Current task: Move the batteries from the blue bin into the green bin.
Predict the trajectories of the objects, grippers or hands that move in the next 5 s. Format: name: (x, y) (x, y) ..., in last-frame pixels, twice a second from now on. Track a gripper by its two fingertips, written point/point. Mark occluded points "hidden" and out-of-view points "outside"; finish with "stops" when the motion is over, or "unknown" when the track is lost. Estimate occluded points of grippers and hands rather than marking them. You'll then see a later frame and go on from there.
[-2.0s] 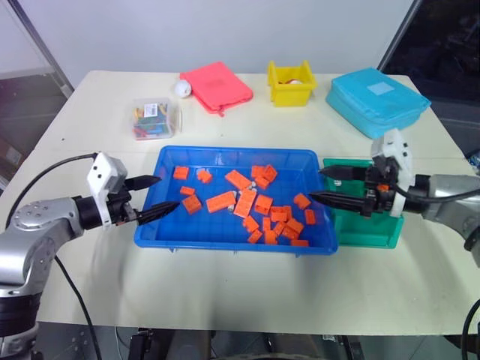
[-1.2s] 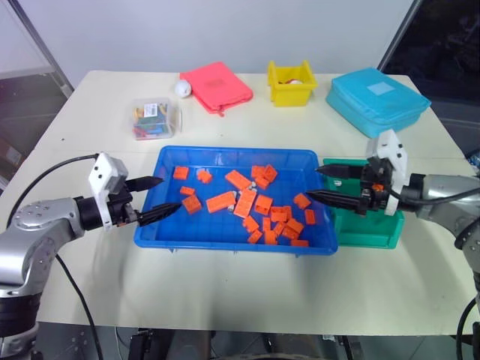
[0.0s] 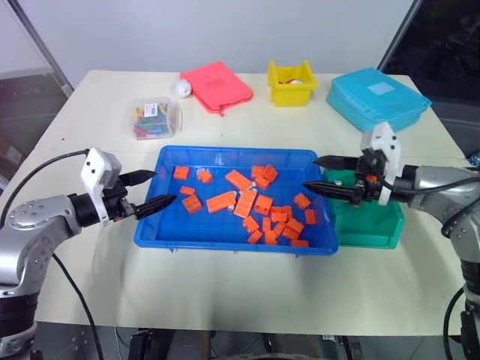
long orange brick: (221, 202) (221, 202) (219, 202) (216, 202) (210, 202) (186, 190) (183, 187) stops
long orange brick: (238, 180) (238, 180) (237, 180) (235, 180) (232, 180) (229, 180) (229, 180) (229, 178) (229, 176) stops
square orange brick: (263, 204) (263, 204) (262, 205) (259, 205) (256, 205) stops
left gripper: (157, 173)/(177, 196) (157, 175)/(177, 199) (160, 184)/(178, 209) (162, 184)/(180, 210) (163, 183)/(182, 208) (164, 182)/(183, 208) (166, 183)/(184, 209) (166, 184)/(185, 210) (166, 182)/(185, 208) (167, 180)/(187, 205) (167, 178)/(187, 202)
right gripper: (312, 161)/(302, 184) (270, 156)/(264, 182) (231, 181)/(231, 207) (217, 189)/(219, 212) (215, 191)/(216, 208) (193, 177)/(193, 196) (196, 164)/(193, 194) (220, 179)/(223, 211) (227, 180)/(226, 209) (224, 184)/(227, 214) (223, 184)/(224, 209)

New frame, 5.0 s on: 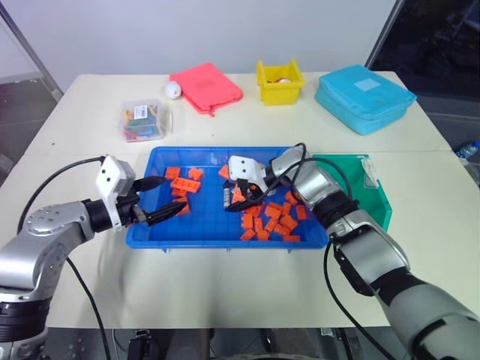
grey battery: (227, 198) (227, 198) (227, 198) (226, 198) (229, 192) (247, 161) (308, 156) (355, 179) (359, 201) (365, 204) hidden
long orange brick: (185, 184) (186, 184) (187, 184) (187, 185) (186, 185) (189, 184) (191, 183) stops
long orange brick: (239, 196) (239, 197) (239, 198) (239, 198) (240, 199) (244, 199) (246, 198) stops
long orange brick: (231, 175) (233, 175) (234, 175) hidden hidden (240, 172) stops
square orange brick: (254, 207) (257, 207) (260, 208) (261, 208) (263, 208) (266, 208) stops
left gripper: (167, 178)/(187, 202) (168, 178)/(188, 202) (169, 179)/(190, 203) (170, 179)/(190, 202) (172, 177)/(193, 200) (179, 173)/(199, 197) (194, 164)/(211, 191) (202, 164)/(217, 192) (204, 166)/(217, 195) (193, 169)/(209, 198) (193, 172)/(209, 201)
right gripper: (223, 184)/(224, 209) (223, 183)/(224, 209) (222, 181)/(224, 211) (220, 182)/(222, 208) (223, 181)/(226, 203) (242, 150)/(243, 173) (304, 144)/(302, 167) (352, 154)/(346, 179) (357, 140)/(348, 174) (281, 149)/(260, 173) (263, 178)/(243, 200)

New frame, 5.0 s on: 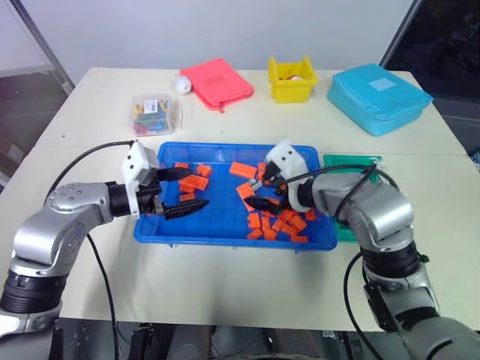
small grey battery: (252, 182) (251, 182) (248, 182) hidden hidden hidden (243, 184) (241, 183) (240, 182) (265, 174) (327, 153)
grey battery: (255, 187) (253, 187) hidden hidden hidden (253, 190) hidden hidden (261, 200) stops
long orange brick: (248, 196) (247, 196) (245, 196) (223, 190) (223, 217) stops
left gripper: (193, 172)/(209, 201) (194, 172)/(211, 200) (193, 173)/(209, 200) (192, 173)/(209, 200) (188, 168)/(205, 197) (188, 171)/(205, 200) (189, 173)/(206, 201) (189, 172)/(206, 199) (188, 172)/(206, 198) (195, 166)/(213, 193) (213, 152)/(226, 183)
right gripper: (263, 178)/(243, 200) (252, 182)/(239, 202) (248, 186)/(243, 203) (234, 185)/(223, 199) (231, 200)/(216, 229) (241, 161)/(227, 182) (245, 172)/(230, 189) (242, 176)/(231, 192) (240, 178)/(234, 188) (265, 170)/(260, 177) (328, 148)/(321, 157)

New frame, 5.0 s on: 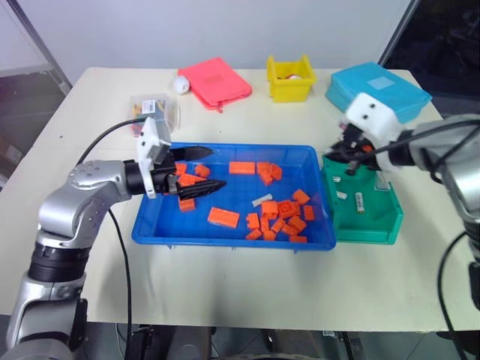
small grey battery: (331, 151) (351, 178) (336, 184) hidden hidden hidden hidden hidden hidden hidden hidden
grey battery: (262, 200) (261, 200) (261, 200) (262, 200) (261, 199) (258, 197) (253, 201) (253, 202) hidden (271, 204) (269, 203)
square orange brick: (269, 209) (269, 209) (268, 209) (270, 209) (270, 209) (272, 206) (273, 202) (271, 203) (274, 217) stops
left gripper: (215, 151)/(227, 182) (223, 154)/(234, 185) (219, 156)/(231, 187) (212, 156)/(226, 187) (202, 152)/(217, 182) (199, 152)/(215, 182) stops
right gripper: (332, 147)/(325, 155) (350, 160)/(339, 173) (310, 137)/(290, 167) (266, 170)/(251, 199) (265, 183)/(251, 207) (263, 189)/(255, 210) (259, 193)/(253, 207) (254, 194)/(245, 211) (248, 194)/(244, 199) (250, 172)/(244, 190) (264, 186)/(258, 202)

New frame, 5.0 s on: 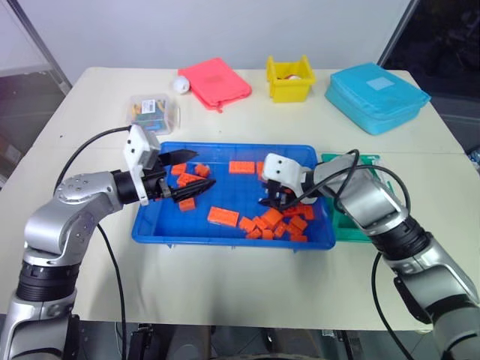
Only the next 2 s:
grey battery: hidden hidden hidden (367, 205) (357, 202)
grey battery: (269, 203) (270, 202) (275, 173) (365, 165) (342, 203)
square orange brick: (271, 218) (275, 221) (277, 222) (280, 223) (276, 222)
left gripper: (198, 154)/(217, 181) (198, 153)/(217, 179) (204, 153)/(220, 182) (233, 146)/(245, 178) (232, 148)/(241, 179)
right gripper: (264, 185)/(258, 202) (268, 194)/(263, 204) (275, 168)/(271, 176) (365, 160)/(359, 169) (376, 165)/(353, 194)

